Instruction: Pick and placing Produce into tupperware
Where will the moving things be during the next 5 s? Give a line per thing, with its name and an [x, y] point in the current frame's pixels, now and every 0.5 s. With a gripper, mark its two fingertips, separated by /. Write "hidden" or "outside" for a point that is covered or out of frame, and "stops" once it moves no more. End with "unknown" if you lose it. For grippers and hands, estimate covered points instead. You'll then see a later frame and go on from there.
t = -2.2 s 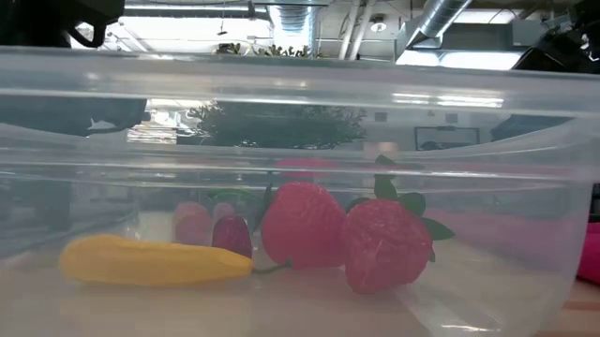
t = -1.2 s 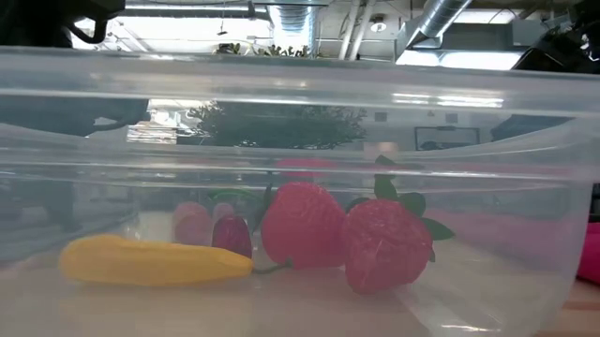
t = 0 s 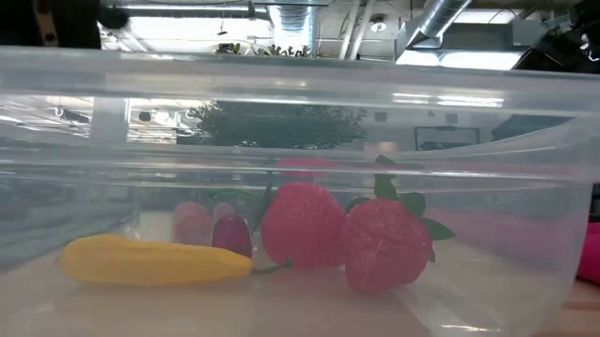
dark blueberry: [113, 18] [126, 126] [138, 235] [172, 269] stops
robot's left gripper: [90, 12]/[90, 12] [71, 11]/[71, 11] [98, 69]/[88, 34] [53, 45]/[40, 21] outside [49, 105]/[42, 102] [39, 99]/[30, 87] outside outside outside outside
robot's right gripper: [494, 136]/[488, 141] [495, 137]/[489, 142] [495, 140]/[489, 145] [496, 141]/[490, 145] [496, 141]/[490, 145] [492, 132]/[486, 137] [486, 135]/[481, 140] [485, 132]/[481, 139] [484, 131]/[482, 139] [511, 127]/[506, 136] [507, 127]/[502, 134]

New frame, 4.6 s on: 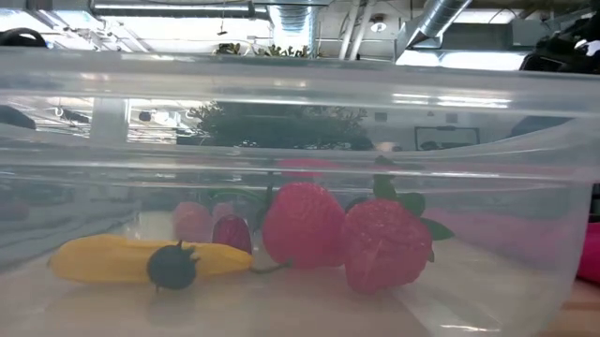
robot's left gripper: outside outside outside outside outside outside outside outside [54, 80]/[52, 74] [130, 7]/outside [152, 67]/[146, 53]
robot's right gripper: [511, 125]/[506, 133] [507, 126]/[502, 134] [508, 127]/[502, 135] [508, 126]/[502, 134] [508, 126]/[502, 134] [506, 127]/[501, 134] [505, 128]/[500, 135] [505, 128]/[500, 135] [505, 128]/[500, 135] [496, 128]/[492, 135] [495, 126]/[491, 133]

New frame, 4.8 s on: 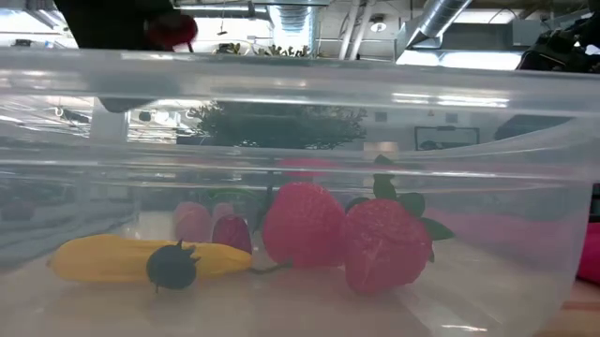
red cherry with stem: [172, 31] [175, 131] [157, 241] stops
robot's left gripper: [168, 31]/[165, 18] [174, 140]/[167, 129] [175, 134]/[147, 91] [126, 25]/[102, 1] [80, 18]/[59, 5] [74, 6]/outside [92, 83]/[84, 63] [28, 141]/[15, 128] [12, 184]/outside [28, 203]/[3, 205] [22, 221]/outside
robot's right gripper: [495, 126]/[491, 133] [495, 126]/[491, 133] [495, 126]/[491, 133] [496, 134]/[492, 141] [490, 149]/[486, 156] [480, 139]/[476, 145] [477, 123]/[473, 131] [481, 121]/[477, 129] stops

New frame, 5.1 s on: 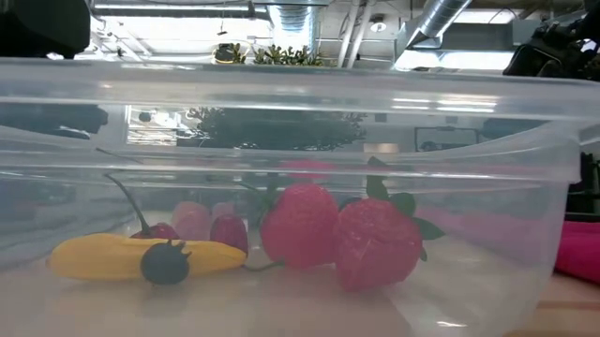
dark purple round fruit: [15, 208] hidden hidden hidden hidden hidden hidden [276, 255] stops
robot's left gripper: [24, 221]/outside [16, 214]/[9, 214] [38, 176]/[38, 176] [109, 12]/[109, 12] outside [138, 12]/[134, 6] outside outside [26, 26]/[7, 16] outside outside
robot's right gripper: [481, 120]/[477, 128] [481, 120]/[476, 128] [481, 120]/[476, 128] [481, 120]/[476, 128] [481, 120]/[476, 128] [481, 122]/[477, 130] [481, 122]/[477, 130] [482, 122]/[477, 130] [476, 99]/[471, 108] [434, 26]/[430, 35] [399, 40]/[397, 46]

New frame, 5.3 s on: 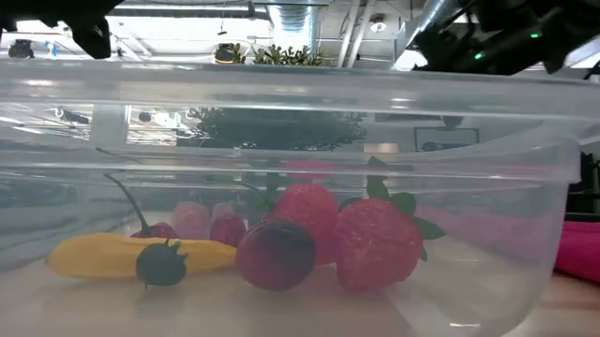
robot's left gripper: outside outside [159, 9]/[158, 4] [161, 22]/[159, 17] [161, 24]/[160, 19] [161, 24]/[160, 19] [161, 24]/[160, 19] [161, 26]/[160, 21] [162, 27]/[161, 22] [168, 4]/outside [164, 33]/[162, 29]
robot's right gripper: [378, 104]/[383, 111] [366, 126]/[379, 137] [348, 183]/[361, 185] [336, 206]/[347, 204] [333, 204]/[341, 200] [330, 203]/[333, 196] [324, 197]/[327, 193] [324, 211]/[326, 209] [345, 171]/[346, 171] [344, 69]/[347, 75] [312, 26]/[317, 37]

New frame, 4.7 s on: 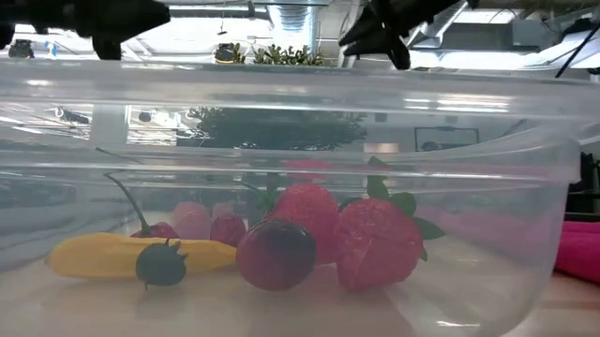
robot's left gripper: [169, 13]/[168, 8] [157, 36]/[154, 32] [145, 49]/[140, 45] [140, 61]/[135, 56] [139, 62]/[134, 57] [133, 65]/[128, 60] [133, 65]/[127, 60] [133, 65]/[127, 60] [133, 65]/[127, 60] [132, 67]/[126, 62] [140, 67]/[135, 62]
robot's right gripper: [337, 42]/[341, 51] [301, 36]/[307, 45] [284, 73]/[301, 91] [285, 121]/[299, 134] [283, 127]/[293, 138] [280, 155]/[289, 164] [280, 159]/[289, 168] [277, 165]/[286, 175] [272, 176]/[282, 187] [265, 172]/[274, 184] [278, 154]/[287, 166]

